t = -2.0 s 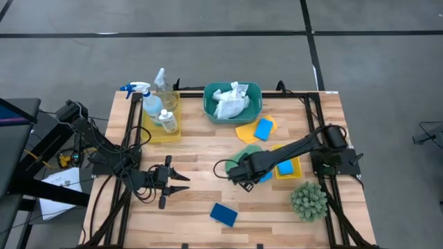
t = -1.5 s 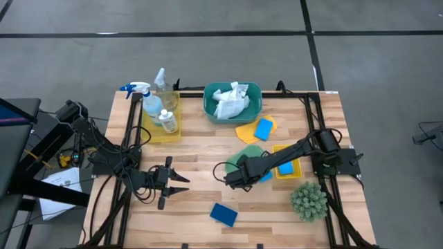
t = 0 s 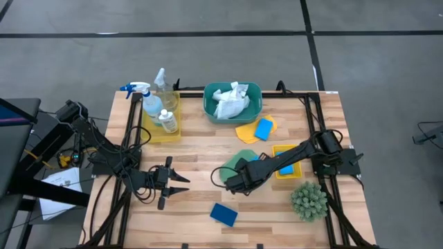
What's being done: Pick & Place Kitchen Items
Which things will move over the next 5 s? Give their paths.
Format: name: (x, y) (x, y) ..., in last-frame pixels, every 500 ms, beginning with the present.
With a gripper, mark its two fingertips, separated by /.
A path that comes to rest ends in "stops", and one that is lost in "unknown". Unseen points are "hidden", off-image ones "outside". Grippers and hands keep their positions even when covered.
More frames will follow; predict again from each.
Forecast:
blue sponge: (255, 167) (262, 160) hidden (283, 160) stops
robot's right gripper: (255, 172)/(255, 172) (268, 163)/(268, 163) (286, 162)/(286, 162) (284, 160)/(284, 160) (284, 160)/(284, 160) (282, 160)/(283, 160) (281, 161)/(286, 159) (267, 153)/(272, 148) (259, 141)/(263, 137) (260, 140)/(265, 134) (260, 137)/(265, 131)

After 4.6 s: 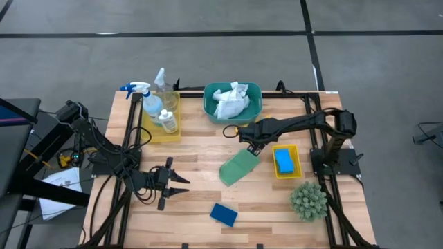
blue sponge: hidden hidden hidden hidden (264, 129) (264, 137) (274, 149) (283, 156) (286, 159) stops
robot's right gripper: (260, 140)/(265, 133) (260, 137)/(264, 131) (263, 139)/(267, 133) (266, 139)/(267, 137) (265, 141)/(265, 141) (263, 147)/(263, 147) (276, 164)/(276, 164) (290, 170)/(290, 170) stops

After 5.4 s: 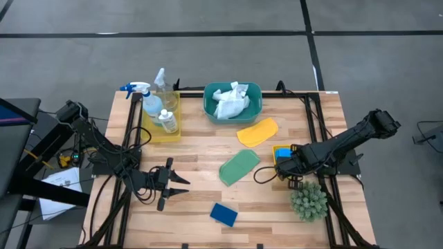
yellow cloth: (258, 132) (258, 132) (258, 132) (258, 132) (258, 132) (258, 132) (258, 132) (258, 132) (256, 133) (251, 137) (250, 141)
robot's right gripper: (291, 170)/(291, 170) (290, 171)/(291, 168) (292, 170)/(293, 165) (278, 169)/(280, 164) (252, 168)/(254, 162) (251, 155)/(254, 150) (259, 130)/(264, 127) (256, 138)/(262, 133) (254, 142)/(259, 137) (252, 146)/(256, 142) (253, 149)/(254, 148)

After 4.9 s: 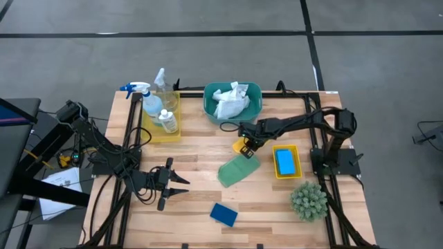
yellow cloth: (250, 140) (249, 142) (245, 135) (242, 122) (242, 109) (244, 100) (246, 96) (246, 95) (246, 95) (244, 98) (241, 102)
robot's right gripper: (253, 148)/(254, 147) (254, 148)/(254, 148) (249, 137)/(249, 137) (243, 124)/(243, 124) (244, 111)/(244, 111) (250, 101)/(250, 101) (250, 101)/(250, 101) (251, 99)/(251, 99) (251, 99)/(251, 99) (251, 99)/(251, 99) (250, 99)/(254, 97)

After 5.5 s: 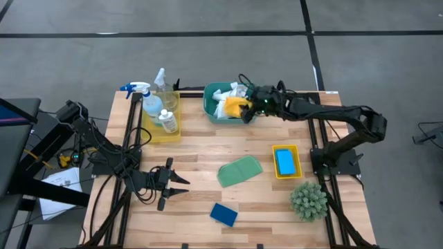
robot's right gripper: (239, 106)/(245, 100) (242, 150)/(246, 140) (254, 181)/(257, 169) (254, 190)/(257, 177) (245, 181)/(250, 170) (237, 182)/(243, 172) (234, 174)/(240, 167) (234, 176)/(241, 169) (235, 174)/(242, 169) (235, 176)/(242, 170) (235, 175)/(238, 172)

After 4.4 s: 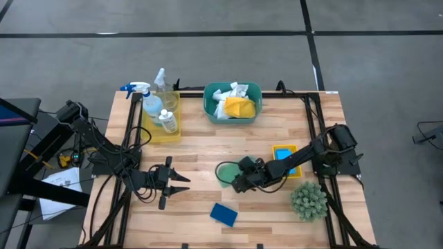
green cloth: (238, 171) (234, 172) (233, 172) (226, 174) (219, 176) (219, 173) (220, 171) (221, 168) (222, 161) (227, 147) (229, 137)
robot's right gripper: (236, 176)/(243, 170) (234, 176)/(239, 171) (236, 173)/(237, 172) (232, 172)/(232, 172) (223, 174)/(223, 174) (220, 170)/(220, 170) (220, 169)/(220, 169) (221, 167)/(221, 167) (227, 157)/(227, 157) (229, 145)/(229, 145) (231, 133)/(231, 133)

